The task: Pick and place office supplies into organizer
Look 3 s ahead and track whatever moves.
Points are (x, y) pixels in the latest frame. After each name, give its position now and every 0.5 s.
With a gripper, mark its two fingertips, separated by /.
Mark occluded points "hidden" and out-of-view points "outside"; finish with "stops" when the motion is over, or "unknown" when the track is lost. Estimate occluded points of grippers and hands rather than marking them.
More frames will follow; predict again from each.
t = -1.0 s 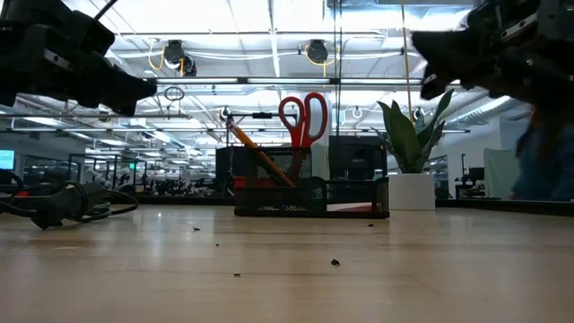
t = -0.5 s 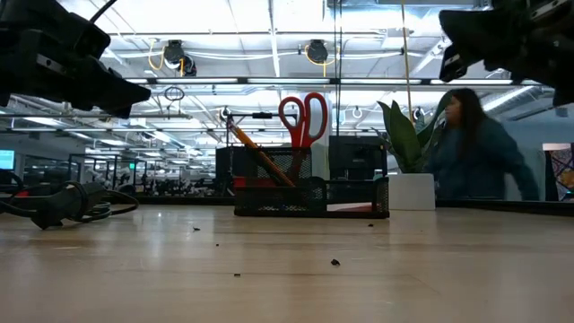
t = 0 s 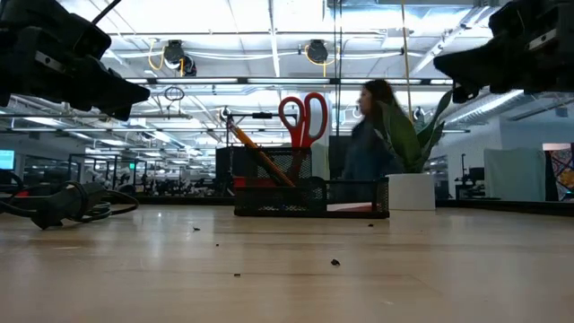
robot's right gripper: (433, 63)/(433, 63) (446, 59)/(446, 59) (446, 52)/(446, 52) stops

